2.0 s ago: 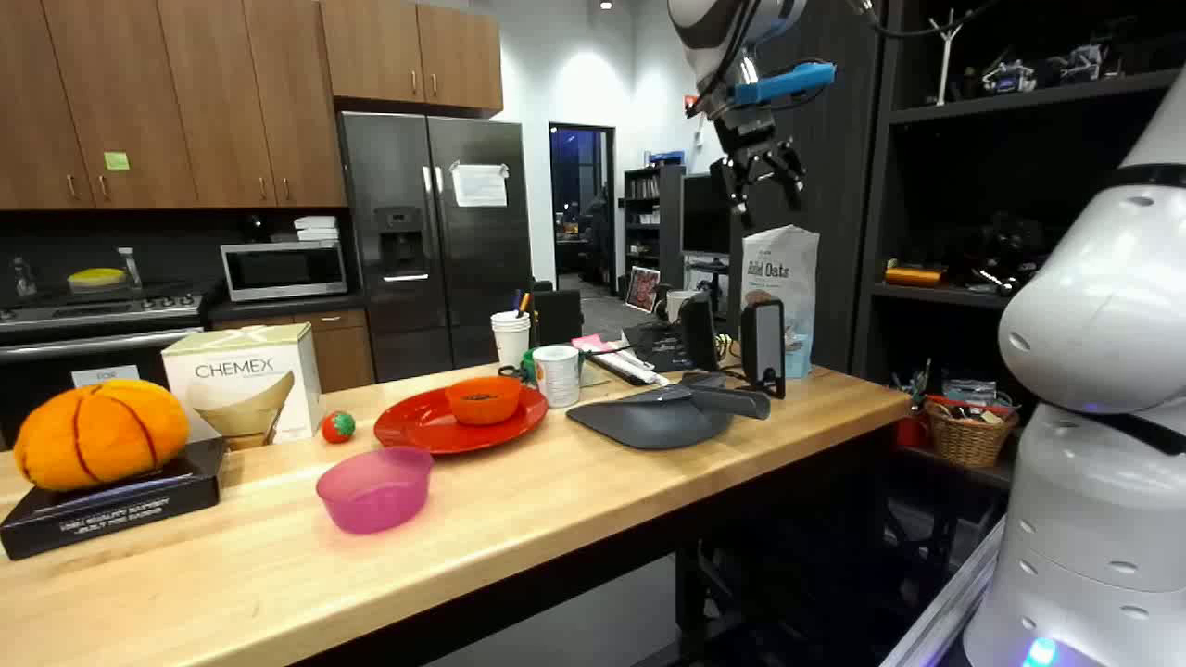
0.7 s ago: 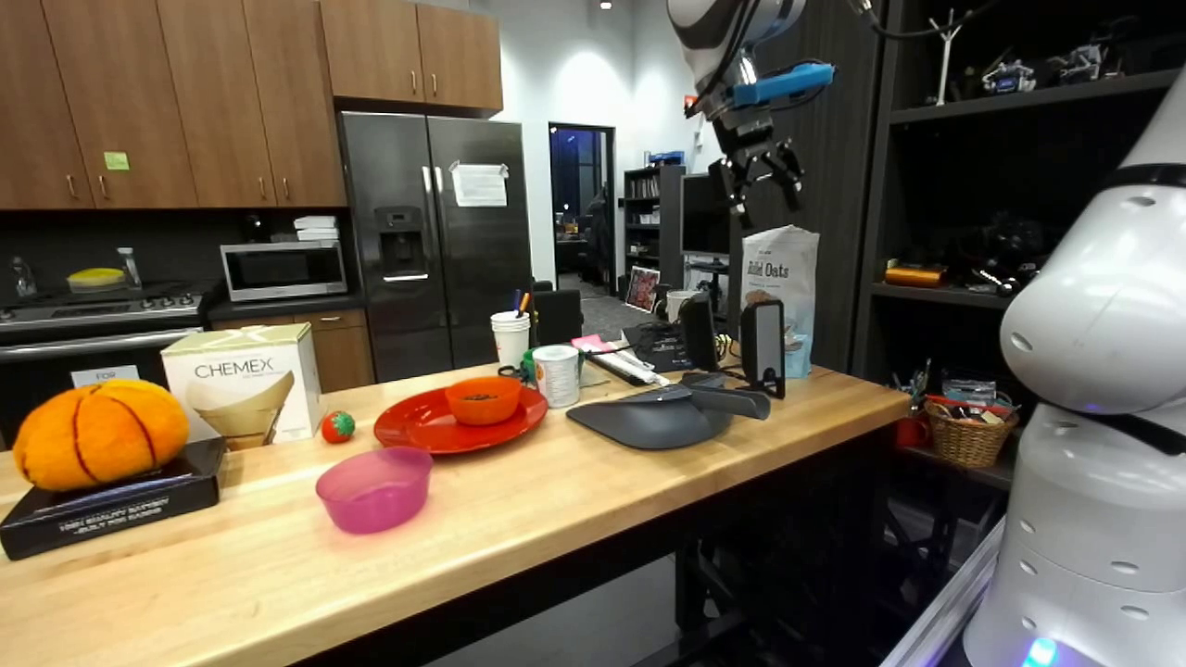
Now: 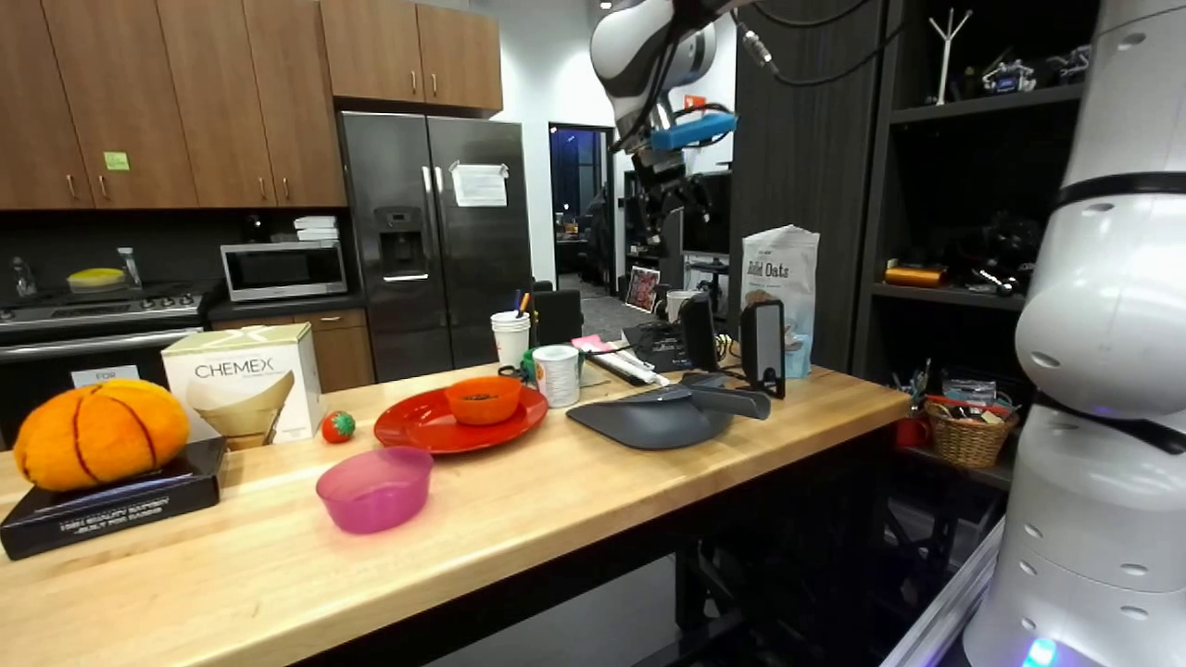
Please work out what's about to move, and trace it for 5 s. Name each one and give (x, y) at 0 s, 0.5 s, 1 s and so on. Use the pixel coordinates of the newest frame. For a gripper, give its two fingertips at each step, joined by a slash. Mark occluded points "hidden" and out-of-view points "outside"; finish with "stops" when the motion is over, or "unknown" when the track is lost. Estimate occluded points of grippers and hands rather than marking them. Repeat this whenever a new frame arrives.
gripper: (704, 242)/(667, 259) (657, 255)/(624, 270) (625, 253)/(595, 264) (611, 268)/(580, 273) (623, 278)/(592, 281) (622, 282)/(594, 285) (615, 296)/(589, 303) (624, 322)/(598, 330) (632, 340)/(606, 347) (639, 347)/(614, 355) (638, 348)/(616, 356)

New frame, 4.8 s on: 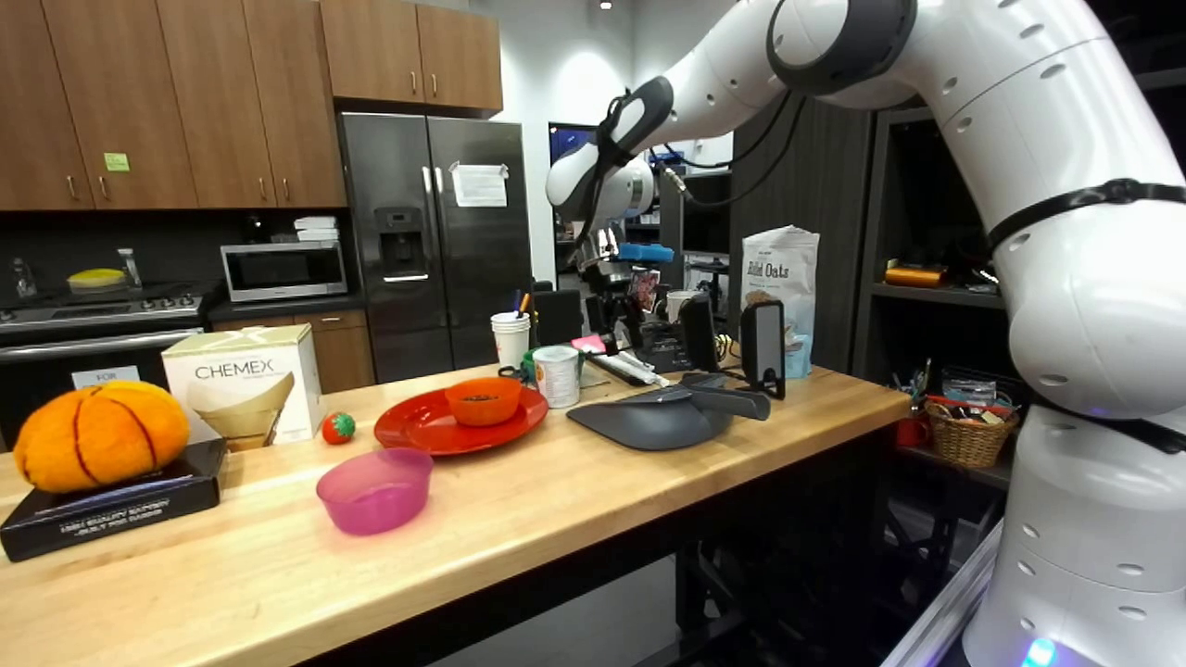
black serving spoon: (561, 361) (561, 361) (561, 361) (561, 361) (561, 361) (561, 361) (561, 361) (560, 356) (554, 339) (544, 318) (534, 287)
gripper: (639, 349)/(616, 356) (636, 340)/(615, 348) (633, 332)/(618, 341) (628, 341)/(616, 349) (629, 350)/(616, 357) (628, 351)/(617, 358) (625, 357)/(620, 360) (623, 353)/(620, 355) (614, 335)/(611, 337) (601, 314)/(598, 317) (587, 292)/(584, 296)

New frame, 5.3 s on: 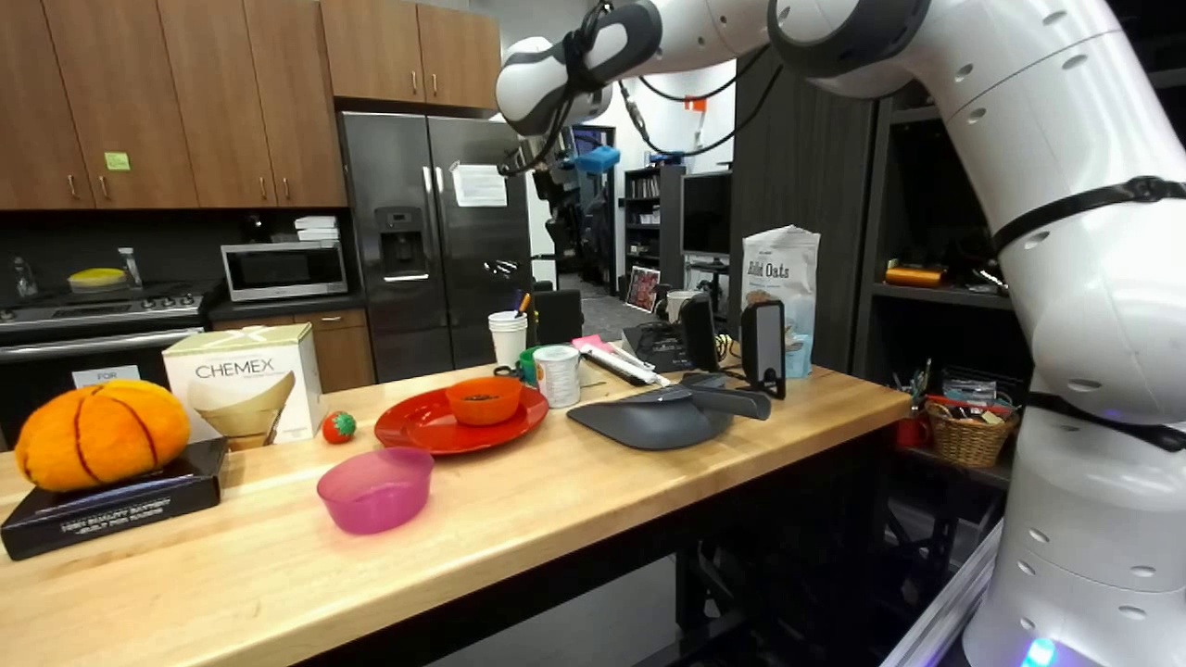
black serving spoon: (528, 263) (529, 236) (533, 242) (533, 260) (535, 284) (540, 298) (545, 297) (550, 296) (549, 291) stops
gripper: (581, 263)/(577, 267) (583, 236)/(578, 240) (588, 245)/(582, 249) (584, 269)/(576, 272) (582, 290)/(573, 291) (599, 298)/(591, 300) (611, 294)/(606, 298) (614, 286)/(609, 290) stops

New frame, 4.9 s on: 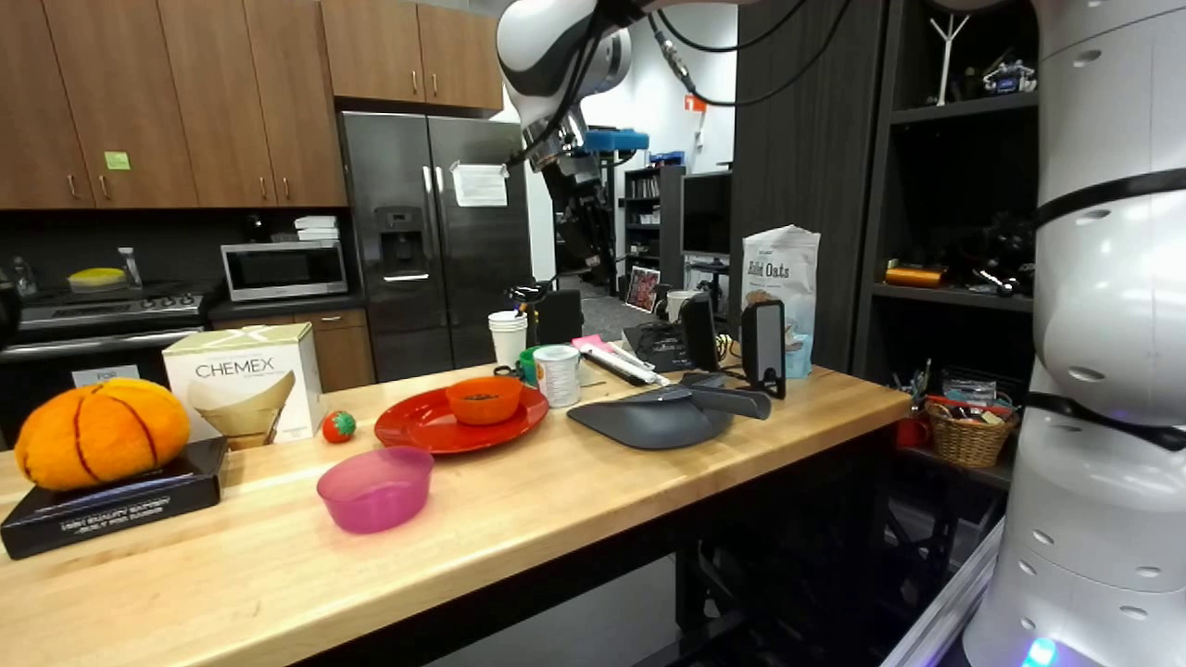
black serving spoon: (547, 285) (547, 285) (536, 300) (525, 319) (535, 334) (540, 334) (532, 330) (525, 326) (519, 335) (520, 353) (522, 359)
gripper: (611, 278)/(605, 282) (611, 279)/(604, 282) (587, 293)/(581, 296) (587, 314)/(581, 318) (598, 327)/(594, 330) (622, 295)/(620, 297) (611, 287)/(612, 289) (582, 293)/(583, 296) (570, 305)/(572, 308) (570, 323)/(573, 326) (572, 333)/(575, 336)

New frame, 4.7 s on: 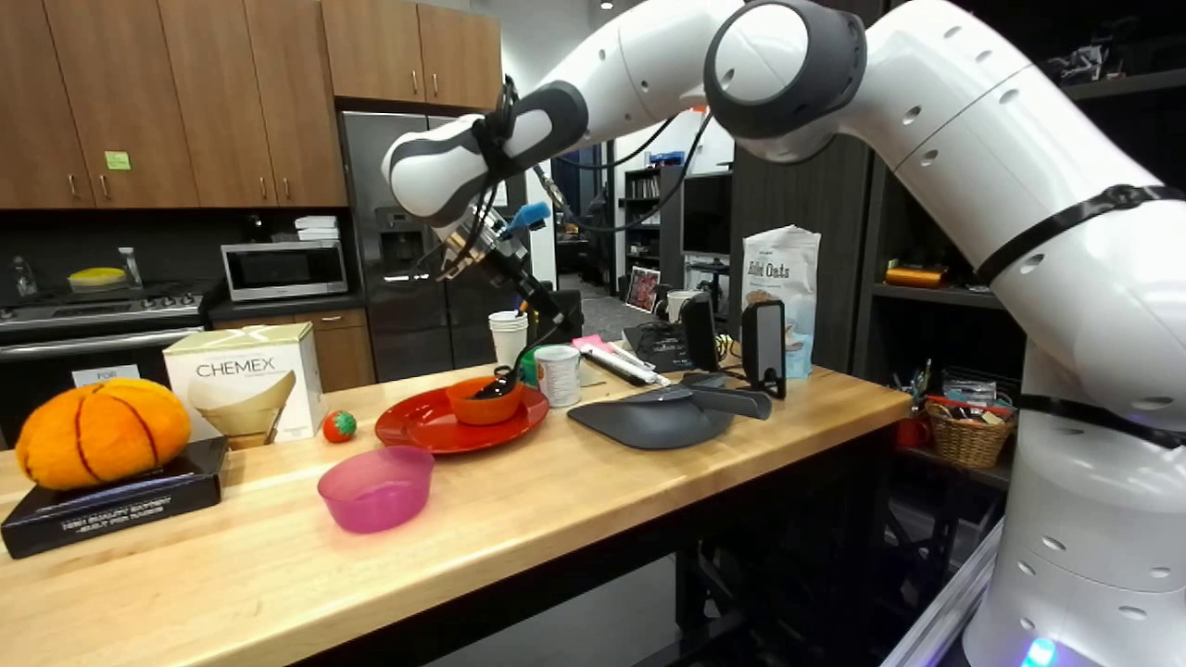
orange bowl: (484, 400) (488, 397) (492, 394) (493, 391) (485, 390) (479, 391) (489, 392) (502, 392) stops

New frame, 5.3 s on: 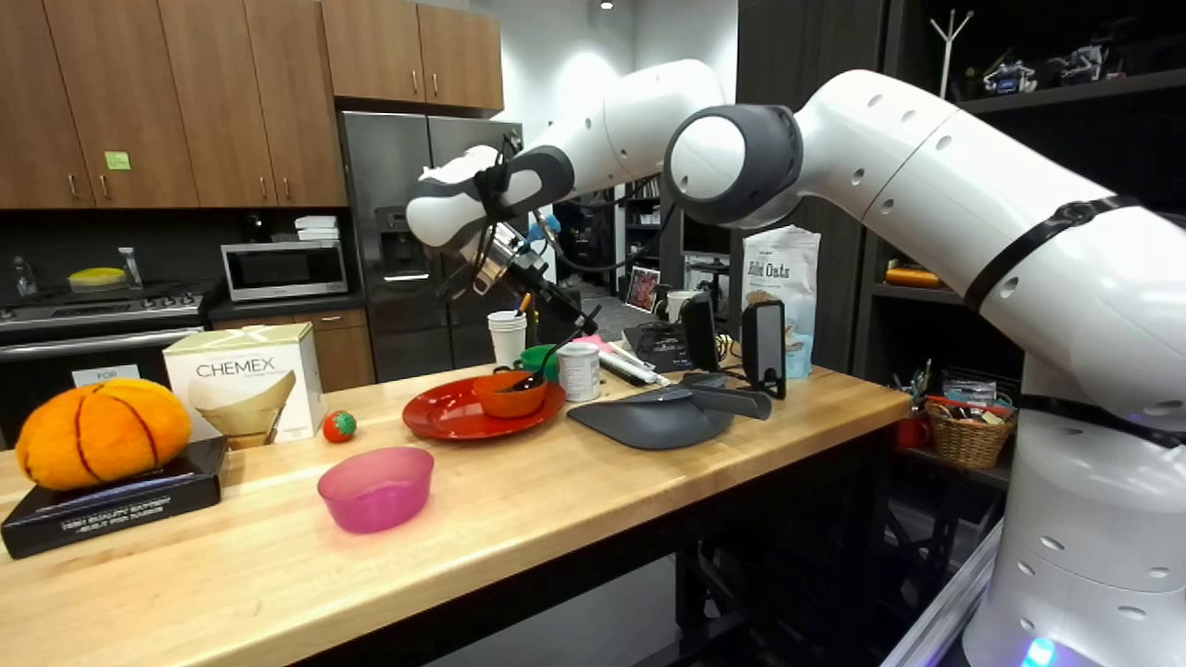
black serving spoon: (547, 359) (540, 358) (529, 359) (538, 359) (547, 358) (530, 356) (513, 357) (518, 361) (538, 360) (541, 358) (524, 354)
gripper: (596, 329)/(596, 331) (588, 327)/(590, 330) (575, 333)/(576, 336) (584, 330)/(585, 332) (597, 320)/(598, 322) (574, 321)/(576, 325) (555, 327)/(557, 331) (563, 334)/(564, 337) (589, 322)/(590, 324) (593, 317)/(594, 321) (570, 323)/(571, 327)

